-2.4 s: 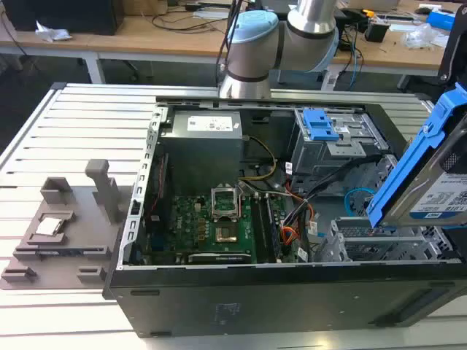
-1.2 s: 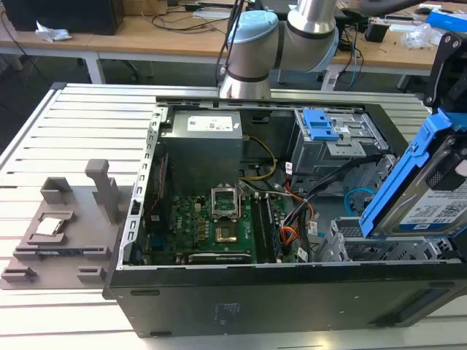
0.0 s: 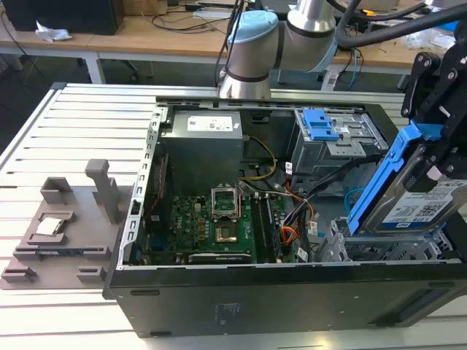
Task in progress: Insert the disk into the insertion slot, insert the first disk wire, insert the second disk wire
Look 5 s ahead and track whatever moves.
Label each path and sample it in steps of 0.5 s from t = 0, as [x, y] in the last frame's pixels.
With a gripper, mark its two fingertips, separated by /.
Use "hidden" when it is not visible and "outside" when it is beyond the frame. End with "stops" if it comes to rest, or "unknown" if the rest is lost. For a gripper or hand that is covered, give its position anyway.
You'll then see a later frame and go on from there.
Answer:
hard disk in blue caddy: [417, 183] [413, 185] [408, 187] [404, 189] [402, 192] [400, 195] [397, 198] [394, 202] [391, 206] [388, 209] [385, 216]
gripper: [405, 162]/[417, 182] [398, 171]/[409, 191] [392, 169]/[403, 188] [389, 169]/[399, 187] [386, 173]/[396, 192] [384, 175]/[394, 194] [382, 179]/[392, 197] [379, 183]/[389, 202] [377, 187]/[386, 205] [375, 190]/[383, 209] [373, 192]/[382, 210]

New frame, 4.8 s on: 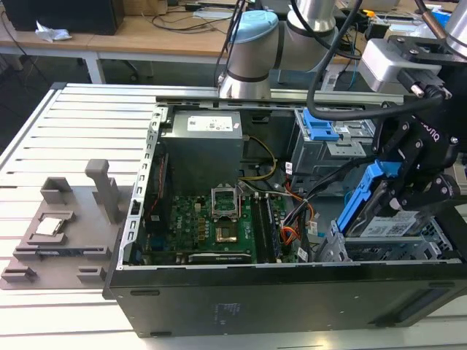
hard disk in blue caddy: [387, 211] [379, 228] [371, 244] stops
gripper: [373, 192]/[382, 210] [373, 191]/[383, 212] [373, 190]/[383, 212] [377, 201]/[378, 202] [377, 201]/[378, 201] [378, 201]/[378, 202] [400, 201]/[400, 201] [423, 200]/[423, 200] [434, 199]/[434, 199] [436, 195]/[436, 196] [432, 186]/[432, 186]

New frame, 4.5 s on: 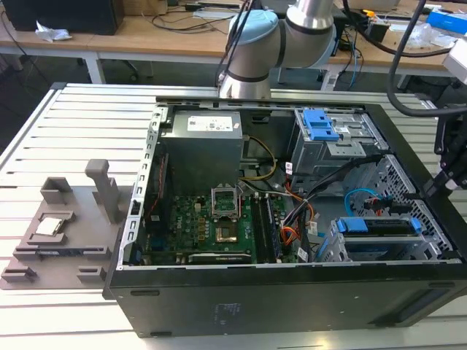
gripper: [436, 195]/[436, 196] [432, 186]/[432, 186] [432, 186]/[432, 187] [426, 190]/[426, 191] [422, 202]/[422, 203] [417, 204]/[417, 205] [412, 198]/[420, 212] [407, 200]/[414, 213] [399, 199]/[406, 212] [397, 201]/[404, 214] [400, 205]/[402, 209]

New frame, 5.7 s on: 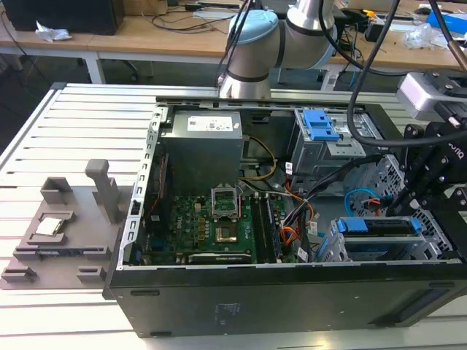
gripper: [400, 206]/[402, 210] [403, 210]/[405, 215] [407, 215]/[409, 220] [407, 217]/[409, 221] [402, 211]/[404, 215] [400, 211]/[403, 215] [400, 213]/[402, 217] [399, 214]/[401, 218] [398, 215]/[400, 220] [398, 216]/[400, 220] [400, 209]/[404, 218]

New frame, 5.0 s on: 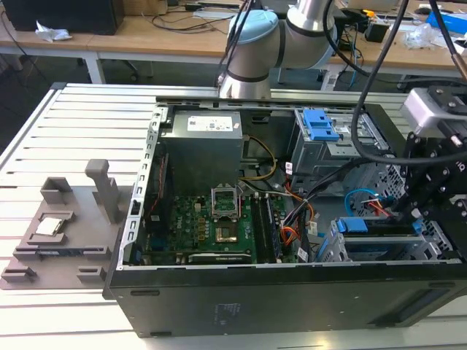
gripper: [400, 209]/[404, 218] [408, 199]/[413, 208] [413, 195]/[415, 199] [416, 193]/[416, 193] [416, 193]/[417, 193] [414, 189]/[419, 198] [407, 189]/[415, 202] [387, 191]/[395, 203] [381, 195]/[389, 207] [380, 196]/[389, 209] [384, 203]/[387, 207]

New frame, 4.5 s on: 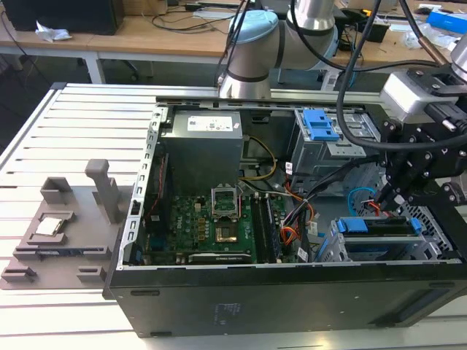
gripper: [380, 196]/[389, 209] [384, 203]/[387, 207] [385, 211]/[388, 215] [384, 212]/[386, 216] [382, 211]/[384, 215] [380, 213]/[382, 217] [380, 214]/[382, 217] [378, 216]/[380, 220] [377, 213]/[382, 222] [385, 200]/[390, 209] [393, 194]/[393, 194]

